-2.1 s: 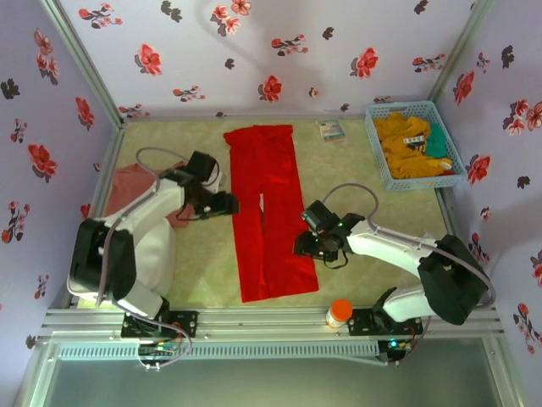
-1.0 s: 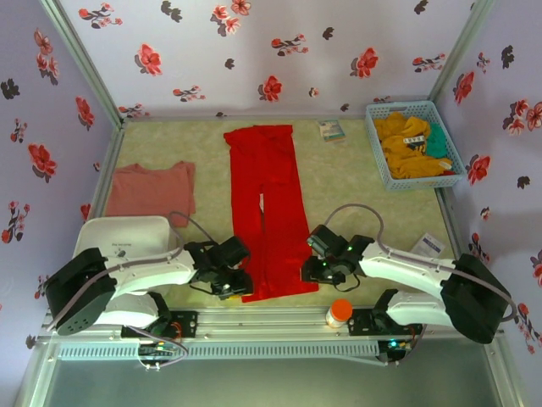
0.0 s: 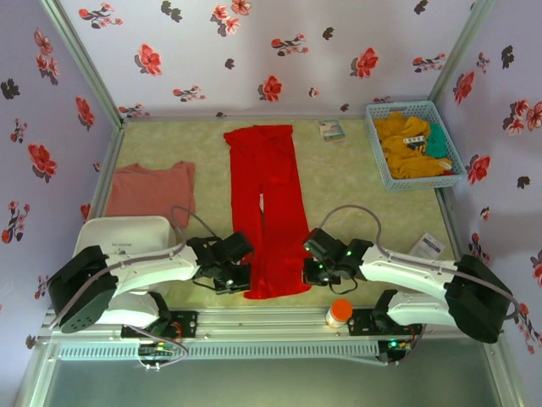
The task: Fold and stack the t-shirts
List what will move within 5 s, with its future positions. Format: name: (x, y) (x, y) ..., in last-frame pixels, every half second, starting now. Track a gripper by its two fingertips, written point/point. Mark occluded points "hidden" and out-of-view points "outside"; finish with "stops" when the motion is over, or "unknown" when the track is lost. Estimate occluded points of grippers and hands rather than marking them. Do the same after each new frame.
red t-shirt: (268, 211) (267, 191) (267, 184) stops
robot's left gripper: (247, 288)/(247, 288) (240, 242)/(240, 242) (241, 206)/(241, 206) (240, 192)/(240, 192) (231, 192)/(241, 189) (217, 211)/(230, 207) (235, 224)/(246, 221) (231, 228)/(242, 225) (233, 227)/(244, 224) (237, 226)/(242, 224) (240, 226)/(240, 226)
robot's right gripper: (307, 278)/(307, 278) (301, 238)/(301, 238) (299, 207)/(299, 207) (294, 191)/(294, 191) (286, 183)/(302, 189) (302, 203)/(319, 210) (298, 218)/(313, 224) (295, 217)/(310, 222) (294, 217)/(309, 222) (292, 220)/(303, 223) (298, 225)/(298, 225)

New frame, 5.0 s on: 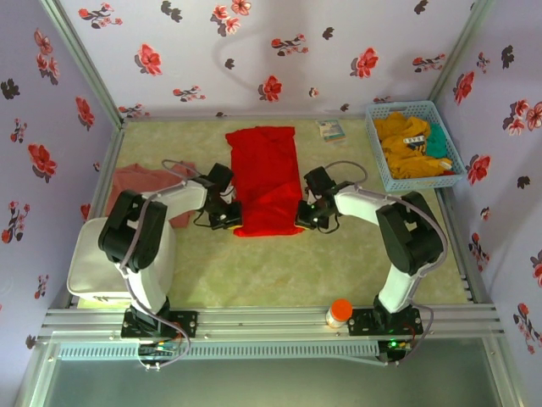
red t-shirt: (266, 181) (270, 201) (270, 196) (268, 204) (267, 192) (268, 185) (266, 182) (265, 180) (265, 182) (263, 192) (261, 203)
robot's left gripper: (240, 226)/(240, 226) (242, 244)/(242, 244) (240, 231)/(240, 231) (236, 247)/(236, 247) (233, 220)/(233, 220) (233, 200)/(233, 200) (234, 180)/(234, 180) (233, 172)/(233, 172) (232, 180)/(232, 180) (223, 209)/(223, 209) (222, 243)/(222, 243)
robot's right gripper: (298, 225)/(298, 225) (305, 245)/(305, 245) (307, 229)/(307, 229) (307, 241)/(307, 241) (303, 216)/(303, 216) (302, 194)/(302, 194) (301, 179)/(301, 179) (298, 173)/(298, 173) (297, 183)/(297, 183) (290, 207)/(290, 207) (290, 246)/(290, 246)

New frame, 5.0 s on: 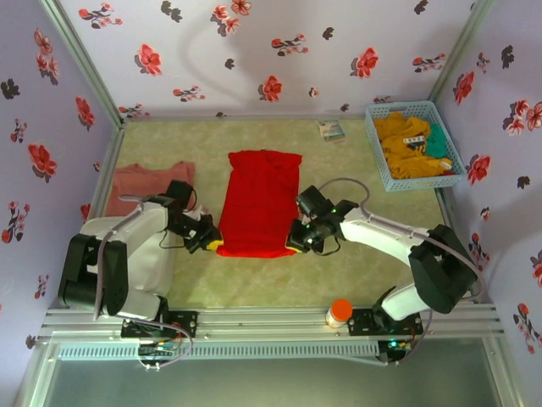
red t-shirt: (261, 203) (258, 213) (257, 216) (257, 216) (258, 214) (259, 210) (261, 207) (261, 201) (261, 194) (262, 187) (261, 185)
robot's left gripper: (222, 243)/(222, 243) (213, 265)/(222, 258) (205, 279)/(216, 270) (211, 275)/(221, 269) (214, 271)/(219, 268) (218, 269)/(218, 268) (223, 255)/(223, 255) (226, 207)/(226, 207) (230, 180)/(230, 180) (230, 163)/(230, 163) (231, 158)/(231, 158)
robot's right gripper: (290, 246)/(290, 247) (289, 261)/(305, 268) (283, 268)/(298, 274) (283, 270)/(296, 275) (279, 273)/(292, 276) (285, 277)/(287, 277) (296, 260)/(296, 260) (298, 212)/(298, 212) (299, 189)/(299, 189) (294, 169)/(294, 169) (290, 167)/(290, 167)

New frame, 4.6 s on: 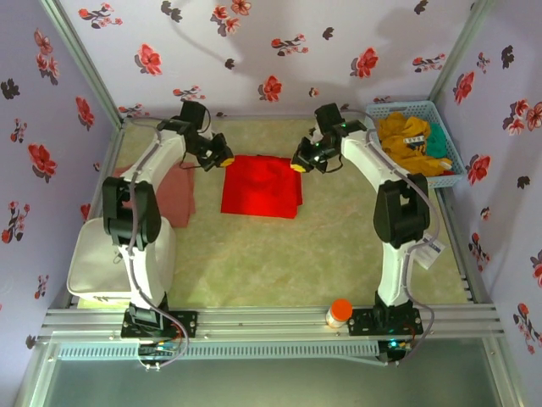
red t-shirt: (262, 186) (261, 185) (259, 183) (259, 183) (259, 183) (259, 183) (261, 183) (262, 184) (263, 184) (259, 183) (250, 181)
robot's left gripper: (232, 160)/(232, 160) (231, 157)/(233, 156) (222, 151)/(230, 144) (246, 164)/(253, 158) (238, 173)/(243, 168) (217, 163)/(233, 157) (223, 181)/(238, 178) (230, 183)/(241, 179) (237, 185)/(242, 183) (238, 184)/(238, 184) (228, 174)/(228, 174)
robot's right gripper: (293, 167)/(293, 167) (290, 164)/(291, 165) (290, 151)/(304, 164) (272, 163)/(285, 176) (273, 173)/(285, 185) (273, 169)/(287, 180) (275, 172)/(288, 183) (276, 175)/(290, 186) (277, 175)/(290, 186) (280, 167)/(293, 178) (293, 171)/(306, 182)

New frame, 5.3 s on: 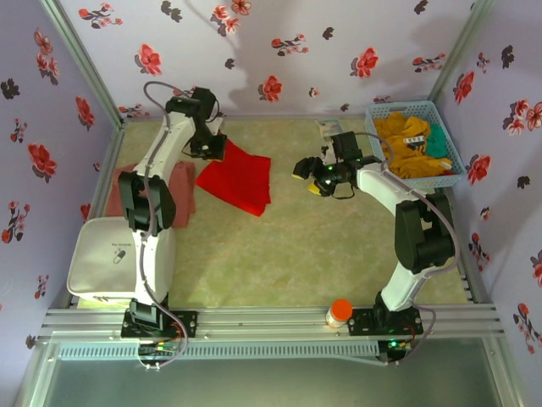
red t-shirt: (237, 177) (212, 178) (190, 180) (177, 185) (169, 189) (163, 189) (158, 190) (152, 191) stops
robot's left gripper: (219, 160)/(219, 160) (199, 158)/(199, 158) (181, 155)/(182, 155) (169, 164)/(169, 164) (152, 167)/(153, 167) (142, 170)/(142, 170) (129, 180)/(129, 180) (119, 182)/(124, 181) (98, 183)/(127, 176) (126, 170)/(158, 163) (146, 191)/(175, 187)
robot's right gripper: (294, 175)/(307, 187) (295, 179)/(308, 191) (295, 181)/(308, 193) (293, 183)/(306, 194) (291, 184)/(304, 195) (289, 188)/(302, 198) (288, 191)/(300, 202) (286, 193)/(299, 204) (290, 198)/(306, 208) (328, 177)/(357, 182) (360, 186)/(391, 190)

